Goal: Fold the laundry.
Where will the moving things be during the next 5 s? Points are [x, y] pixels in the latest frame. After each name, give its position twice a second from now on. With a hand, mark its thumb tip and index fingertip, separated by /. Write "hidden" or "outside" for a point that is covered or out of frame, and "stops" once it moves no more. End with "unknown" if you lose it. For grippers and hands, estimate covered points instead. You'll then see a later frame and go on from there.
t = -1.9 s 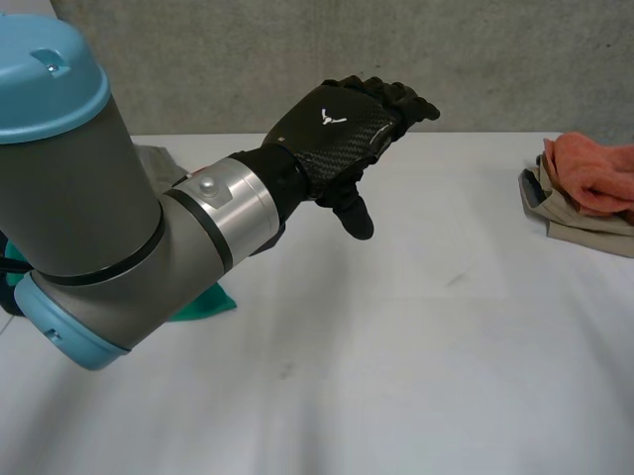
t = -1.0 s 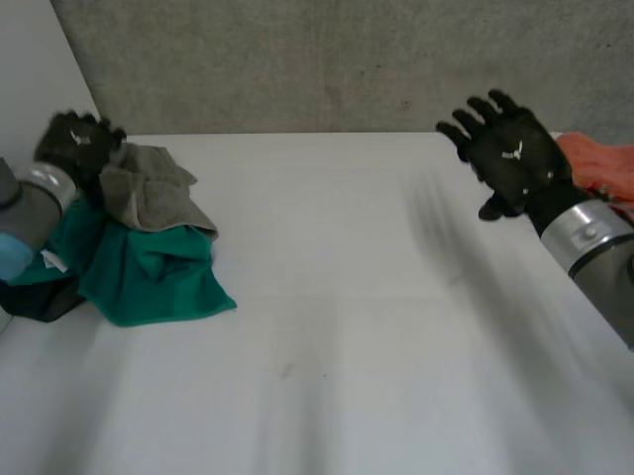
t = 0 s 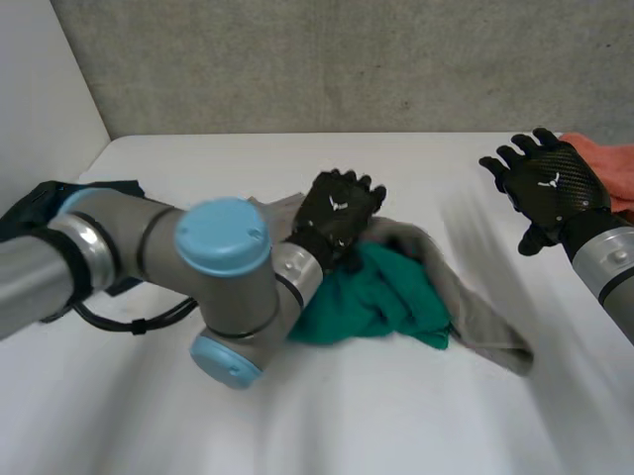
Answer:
gray towel: [386, 272] [381, 272] [373, 271] [357, 270] [349, 272] [347, 272] [349, 271] [368, 268] [396, 270] [406, 274] [394, 266]
green towel: [362, 296] [360, 294] [350, 276] [213, 223] [90, 213] [86, 224] stops
left robot hand: [354, 267]/[381, 191] [313, 276]/[348, 189] [311, 274]/[336, 210] outside [148, 185]/[163, 97] [216, 249]/[238, 176] [289, 287]/[316, 232] [363, 278]/[396, 206] [391, 301]/[430, 207] [252, 253]/[281, 192] [260, 233]/[276, 203]
right robot hand: [526, 248]/[483, 161] [488, 280]/[454, 196] [450, 292]/[418, 217] [447, 297]/[417, 223] [449, 299]/[416, 222] [456, 313]/[418, 236] [450, 305]/[418, 246] [449, 239]/[426, 191] [481, 252]/[444, 175] [508, 369]/[463, 289] [518, 324]/[494, 282]

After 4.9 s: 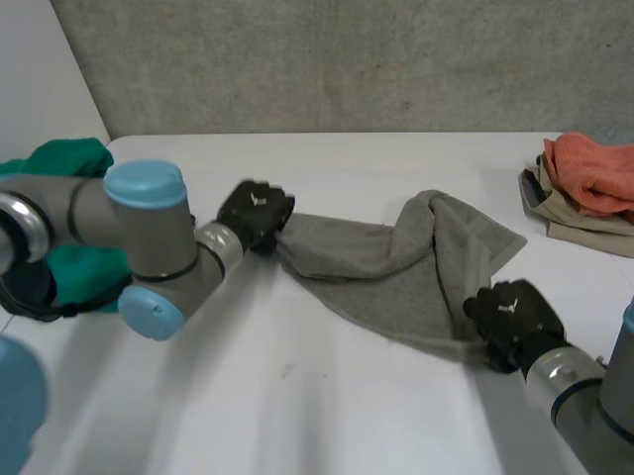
gray towel: [404, 269] [364, 262] [372, 283] [374, 284] [374, 284] [355, 214] [336, 144] [317, 74] [304, 114] [290, 154] [311, 190]
left robot hand: [269, 247]/[285, 222] [230, 202]/[247, 158] [226, 268]/[243, 212] [214, 311]/[232, 274] [218, 295]/[232, 271] outside outside outside outside outside outside
right robot hand: [495, 362]/[473, 319] [570, 215]/[542, 175] [503, 239]/[485, 201] [501, 260]/[482, 221] [500, 266]/[480, 228] outside outside outside outside outside [442, 192]/[428, 169]

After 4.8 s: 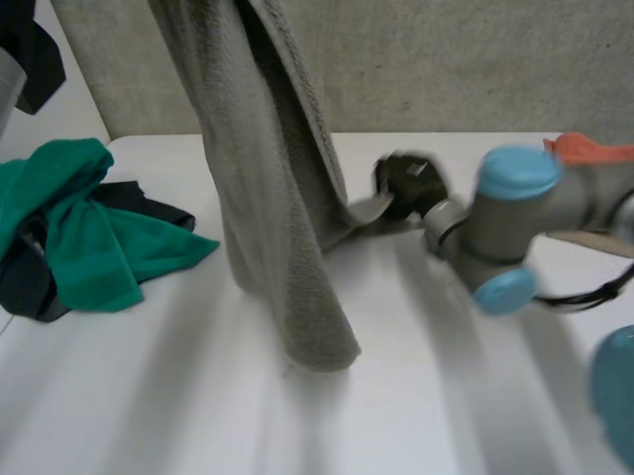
gray towel: [282, 178] [354, 209] [374, 154] [348, 101] [365, 242] [374, 280] [378, 272] [378, 272] [387, 272] [394, 274] [383, 285]
left robot hand: outside outside [151, 153]/[163, 136] outside [145, 330]/[169, 295] [183, 266]/[199, 238] [196, 223]/[218, 152] [209, 253]/[238, 169] [208, 264]/[238, 175] [209, 266]/[240, 171] [236, 265]/[271, 168]
right robot hand: [391, 212]/[380, 188] [517, 163]/[499, 140] [585, 86]/[566, 66] [576, 80]/[557, 64] [578, 244]/[551, 223] [537, 258]/[517, 237] [555, 210]/[534, 144] [578, 280]/[557, 245] [467, 273]/[444, 250] [349, 256]/[325, 234] [334, 298]/[313, 275]

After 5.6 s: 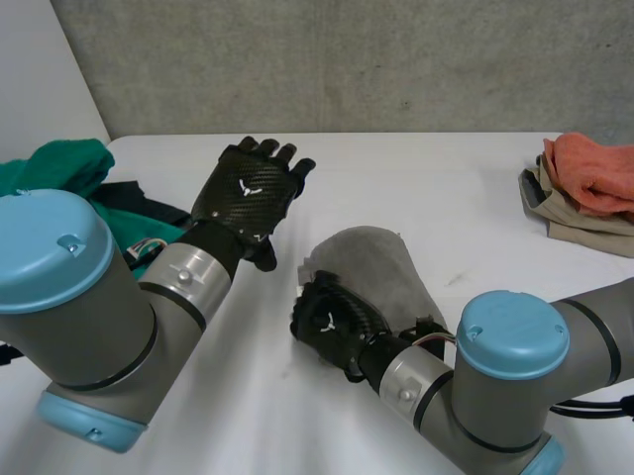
gray towel: [369, 299] [369, 299] [369, 299] [368, 299] [408, 249] [513, 120] [586, 126] [612, 160] stops
green towel: [84, 225] [84, 225] [84, 225] [84, 225] [84, 225] [84, 225] [84, 225] [84, 225] [84, 225] [84, 225] [185, 251]
left robot hand: [267, 264]/[309, 163] [312, 301]/[336, 213] [325, 320]/[345, 233] [347, 267]/[395, 166] [375, 252]/[448, 139] [367, 191]/[437, 58] [364, 186]/[430, 53] [373, 206]/[442, 76] [383, 101]/[451, 0] [57, 186]/[74, 113] [156, 209]/[173, 126]
right robot hand: [317, 348]/[297, 325] [380, 331]/[353, 273] [406, 331]/[371, 253] [405, 333]/[366, 256] [421, 298]/[390, 235] [520, 152]/[497, 106] [604, 153]/[588, 114] outside outside [502, 240]/[460, 155] [500, 259]/[463, 173]

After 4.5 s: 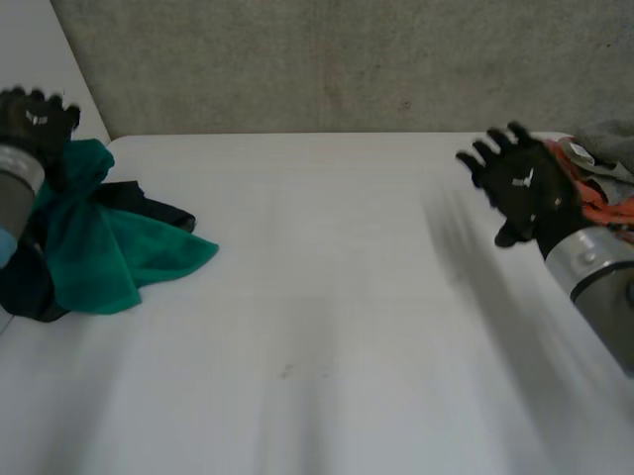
green towel: [84, 225] [185, 251] [286, 278] [327, 289] [341, 189] [360, 144] [382, 137] [373, 204] [356, 258] [352, 263] [367, 255]
left robot hand: [57, 186]/[74, 113] [156, 209]/[173, 126] [254, 231]/[271, 139] [276, 318]/[300, 229] [219, 179]/[233, 128] [211, 139]/[223, 103] [236, 163]/[250, 130] [231, 252]/[255, 198] [220, 304]/[243, 239] [224, 320]/[238, 282] [191, 239]/[197, 221]
right robot hand: [502, 240]/[460, 155] [500, 259]/[463, 173] [498, 278]/[465, 190] [408, 338]/[380, 258] [483, 187]/[458, 129] [501, 122]/[478, 72] [481, 114]/[460, 63] [475, 220]/[441, 156] [500, 270]/[465, 204] [486, 265]/[463, 221] [525, 205]/[505, 179]

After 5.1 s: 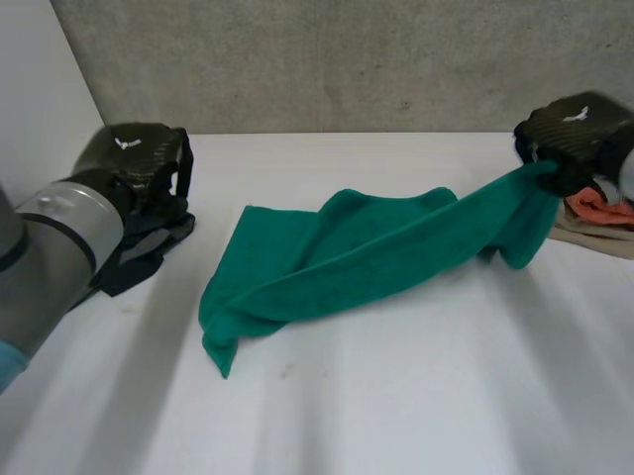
green towel: [371, 252] [381, 267] [378, 257] [367, 198] [364, 107] [354, 195] [372, 273] [371, 274] [367, 264] [382, 266] [433, 275]
left robot hand: [178, 209]/[183, 192] [235, 340]/[249, 286] [208, 314]/[220, 287] [119, 216]/[138, 186] outside [188, 251]/[206, 211] [172, 296]/[198, 256] [195, 241]/[219, 186] [214, 211]/[237, 132] [210, 248]/[231, 162] [201, 242]/[221, 152]
right robot hand: [545, 183]/[524, 158] [543, 231]/[521, 205] [582, 209]/[560, 185] [632, 163]/[627, 131] outside [518, 253]/[494, 217] [563, 282]/[533, 249] [545, 241]/[516, 191] [541, 235]/[514, 168] [570, 296]/[552, 258] [598, 273]/[586, 248]

